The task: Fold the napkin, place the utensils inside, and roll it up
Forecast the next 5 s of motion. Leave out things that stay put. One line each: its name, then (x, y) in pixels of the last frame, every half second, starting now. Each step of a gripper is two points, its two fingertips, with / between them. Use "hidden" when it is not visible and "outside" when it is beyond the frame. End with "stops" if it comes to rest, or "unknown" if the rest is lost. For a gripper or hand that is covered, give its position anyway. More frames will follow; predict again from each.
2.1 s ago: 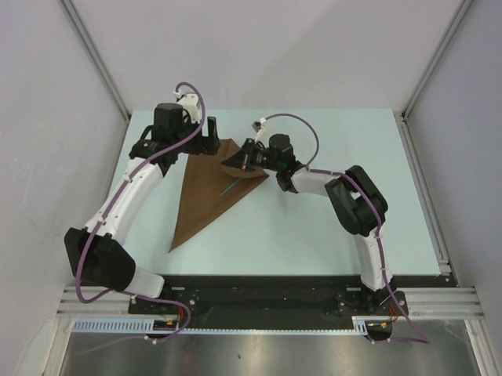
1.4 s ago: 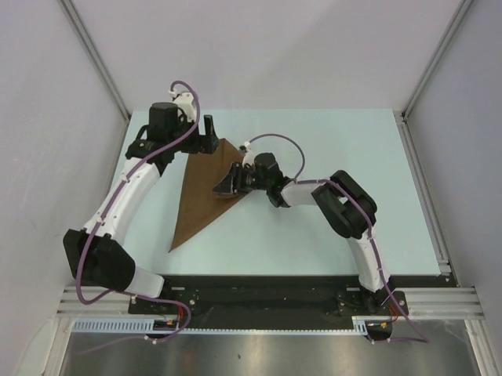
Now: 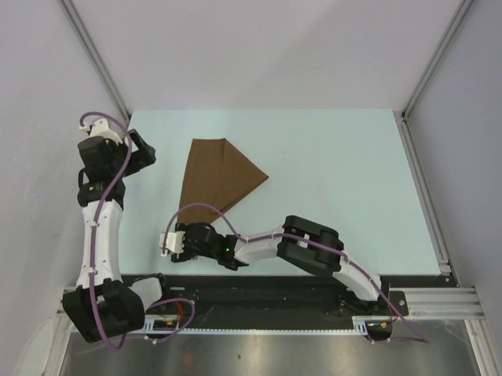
brown cloth napkin: (213, 186) (213, 186) (213, 186) (215, 182) (220, 173) stops
robot's left gripper: (127, 160)/(152, 149) (130, 159)/(153, 148) (132, 160)/(155, 149) (129, 161)/(151, 149) (128, 161)/(149, 149) (130, 162)/(151, 150) (133, 162)/(154, 150) (133, 161)/(154, 149) (136, 162)/(156, 150) (159, 163)/(179, 154) (167, 163)/(187, 155)
robot's right gripper: (179, 247)/(181, 229) (176, 250)/(177, 237) (170, 247)/(170, 243) (172, 235)/(172, 235) (223, 166)/(223, 166) (238, 174)/(238, 174) (248, 171)/(248, 171) (245, 174)/(261, 170) (252, 159)/(268, 156) (249, 173)/(262, 171) (256, 177)/(256, 177)

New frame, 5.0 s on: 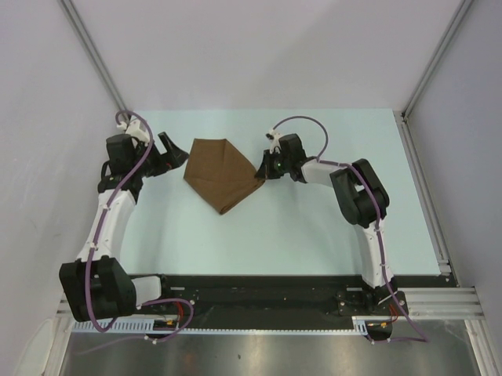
brown cloth napkin: (220, 174) (246, 189) (254, 196) (257, 199) stops
robot's left gripper: (167, 163)/(187, 155) (190, 177)/(210, 172) (221, 213)/(234, 212) (229, 216)/(241, 217) (233, 224)/(244, 225) (237, 226)/(248, 226) (237, 226)/(247, 227) (238, 227)/(248, 228) (227, 218)/(245, 220) (220, 227)/(233, 226) (229, 233)/(236, 231)
robot's right gripper: (256, 177)/(256, 177) (275, 201)/(275, 201) (286, 224)/(298, 226) (292, 223)/(306, 225) (292, 226)/(306, 228) (290, 229)/(306, 231) (285, 223)/(299, 225) (283, 227)/(292, 229) (287, 228)/(287, 228) stops

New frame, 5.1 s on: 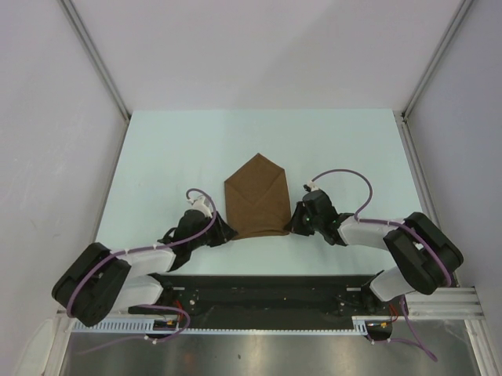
brown cloth napkin: (257, 201) (258, 200) (258, 199) (257, 199) (256, 200) (256, 200) (253, 202) (252, 206) stops
robot's left gripper: (231, 233)/(236, 232) (231, 227)/(231, 227) (231, 225)/(231, 225) (231, 226)/(231, 226) (228, 226)/(228, 226) (225, 224)/(225, 224) (216, 224)/(228, 215) (196, 221)/(211, 213) (205, 225)/(220, 222) (218, 241)/(233, 237) (227, 233)/(240, 229)
robot's right gripper: (285, 228)/(285, 228) (280, 228)/(293, 227) (236, 234)/(251, 219) (227, 241)/(239, 224) (239, 229)/(252, 217) (250, 229)/(255, 224) (248, 232)/(248, 232) (245, 238)/(245, 238) stops

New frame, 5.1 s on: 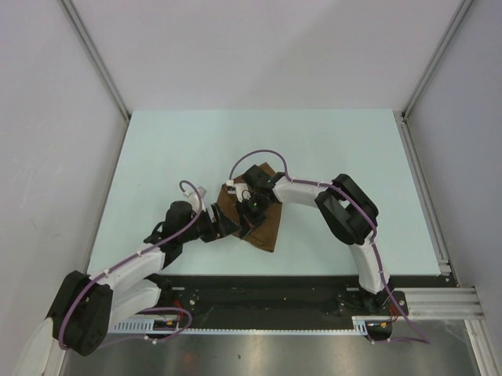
robot's left gripper: (227, 231)/(240, 227) (228, 228)/(240, 224) (222, 225)/(234, 221) (229, 224)/(239, 221) (229, 223)/(238, 220) (224, 223)/(233, 218) (225, 220)/(233, 216) (225, 221)/(233, 216) (223, 222)/(232, 217) (220, 220)/(231, 215) (208, 221)/(222, 217)
robot's right gripper: (242, 238)/(242, 238) (242, 238)/(242, 238) (242, 238)/(242, 238) (241, 238)/(241, 238) (241, 238)/(241, 238) (237, 239)/(244, 237) (249, 248)/(259, 241) (250, 242)/(257, 234) (253, 245)/(256, 242) (253, 244)/(253, 244) (248, 250)/(248, 250)

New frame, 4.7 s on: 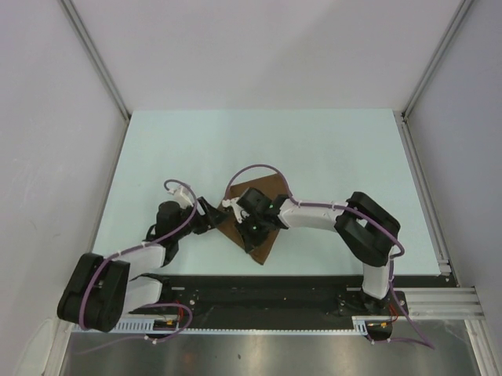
robot's left gripper: (215, 219)/(227, 214) (205, 223)/(220, 219) (207, 218)/(221, 215) (215, 215)/(218, 214) (217, 214)/(217, 214) stops
robot's right gripper: (247, 250)/(247, 250) (248, 250)/(248, 250) (249, 249)/(249, 249) (249, 249)/(249, 249) (245, 243)/(253, 241) (239, 245)/(252, 232) (248, 251)/(255, 241) (255, 250)/(257, 247) (261, 252)/(261, 252) (264, 249)/(267, 247) (266, 241)/(275, 235)

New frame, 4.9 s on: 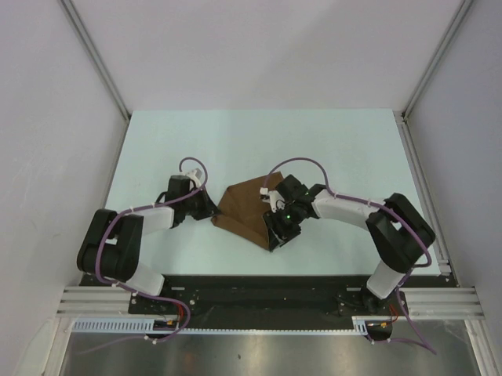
robot's left gripper: (219, 212)/(219, 212) (219, 211)/(219, 211) (220, 211)/(220, 211) (220, 211)/(220, 211) (208, 207)/(221, 202) (212, 213)/(223, 209) (216, 214)/(225, 212) (221, 217)/(221, 216) stops
robot's right gripper: (270, 249)/(278, 245) (233, 229)/(242, 220) (227, 233)/(235, 225) (229, 231)/(238, 223) (230, 229)/(239, 222) (231, 228)/(239, 221) (233, 226)/(241, 220) (233, 226)/(241, 220) (237, 222)/(247, 213) (235, 242)/(241, 227) (236, 231)/(241, 218)

